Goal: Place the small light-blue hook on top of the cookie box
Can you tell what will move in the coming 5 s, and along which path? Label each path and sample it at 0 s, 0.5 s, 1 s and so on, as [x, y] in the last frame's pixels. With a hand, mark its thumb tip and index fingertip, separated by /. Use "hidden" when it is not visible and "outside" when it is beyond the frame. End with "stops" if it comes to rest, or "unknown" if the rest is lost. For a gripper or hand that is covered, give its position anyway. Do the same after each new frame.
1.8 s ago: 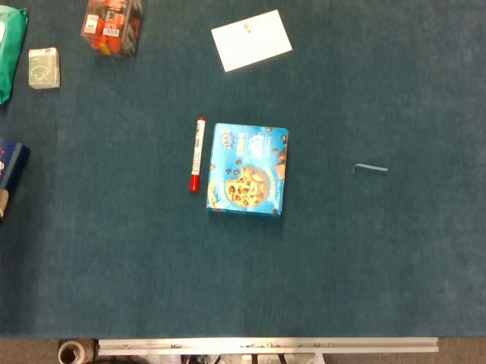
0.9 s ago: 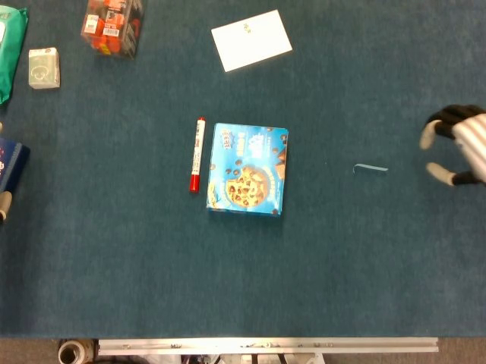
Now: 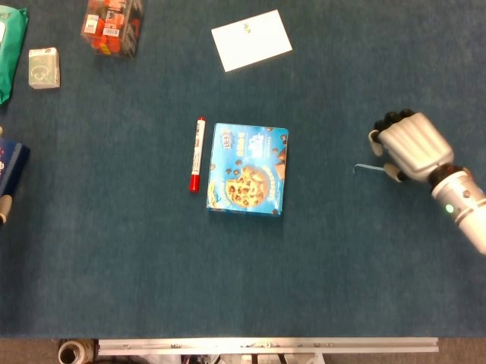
small light-blue hook: [371, 168] [371, 168] [371, 168] [371, 168] [371, 167] [371, 158] [334, 152] [299, 164] [276, 167] [262, 162] [253, 158]
left robot hand: [7, 197]/[1, 132] [3, 199]/[0, 134] [1, 201]/[0, 136] [1, 202]/[0, 136] [1, 202]/[0, 136] [3, 201]/[0, 135] [3, 201]/[0, 136] [2, 204]/[0, 138] [1, 205]/[0, 139] [1, 209]/[0, 143] [2, 211]/[0, 145]
right robot hand: [386, 166]/[379, 154] [377, 168]/[371, 157] [372, 170]/[367, 162] [372, 170]/[368, 164] [373, 168]/[370, 163] [374, 157]/[372, 153] [337, 151]/[334, 147] [300, 162]/[296, 158] [279, 166]/[274, 162] [266, 162]/[260, 158] [257, 170]/[236, 144]

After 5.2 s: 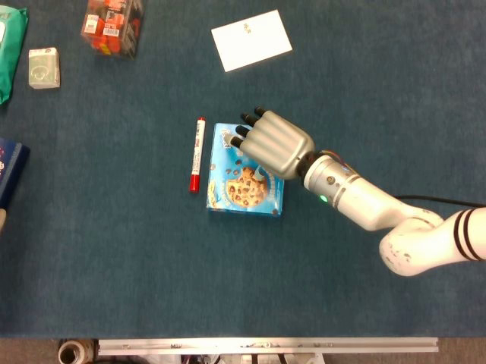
left robot hand: [2, 211]/[0, 145] [1, 213]/[0, 147] [0, 215]/[0, 149] outside outside [34, 183]/[49, 138] [91, 161]/[118, 124] [135, 158]/[166, 134] [173, 156]/[199, 145] [204, 161]/[227, 152] [216, 167]/[237, 159]
right robot hand: [254, 174]/[226, 137] [250, 170]/[205, 126] [246, 164]/[198, 117] [240, 158]/[190, 112] [253, 145]/[203, 95] [324, 106]/[280, 46] [385, 92]/[351, 23] [395, 89]/[364, 18] [386, 96]/[357, 26] [385, 98]/[357, 28] [391, 97]/[365, 25]

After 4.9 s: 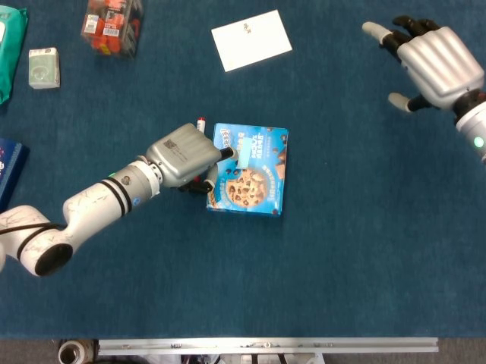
small light-blue hook: [245, 153] [245, 153] [243, 154] [248, 158] [248, 159] [246, 163] [246, 165] stops
left robot hand: [215, 166]/[236, 158] [220, 170]/[241, 162] [222, 174]/[243, 166] [222, 179]/[243, 171] [221, 181]/[242, 174] [219, 179]/[240, 170] [219, 180]/[241, 170] [225, 182]/[246, 172] [223, 185]/[245, 177] [219, 186]/[240, 176] [219, 187]/[241, 178]
right robot hand: [390, 97]/[364, 26] [395, 94]/[370, 23] [398, 93]/[374, 21] [400, 91]/[377, 18] [403, 89]/[381, 15] [404, 88]/[383, 14] [405, 87]/[384, 14] [411, 87]/[391, 12] stops

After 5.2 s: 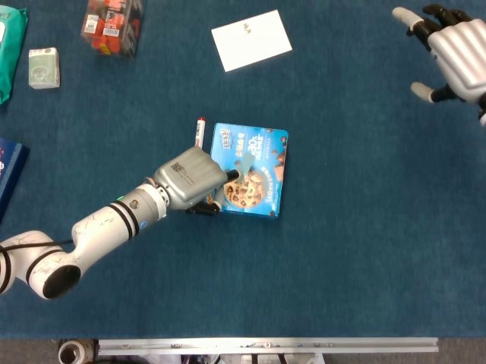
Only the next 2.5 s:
left robot hand: [221, 187]/[242, 179] [214, 188]/[235, 178] [196, 180]/[218, 168] [115, 140]/[129, 112] [29, 133]/[26, 90] [1, 150]/[0, 102]
right robot hand: [413, 86]/[394, 11] [416, 84]/[399, 9] [422, 84]/[406, 7] [450, 84]/[439, 6] outside outside

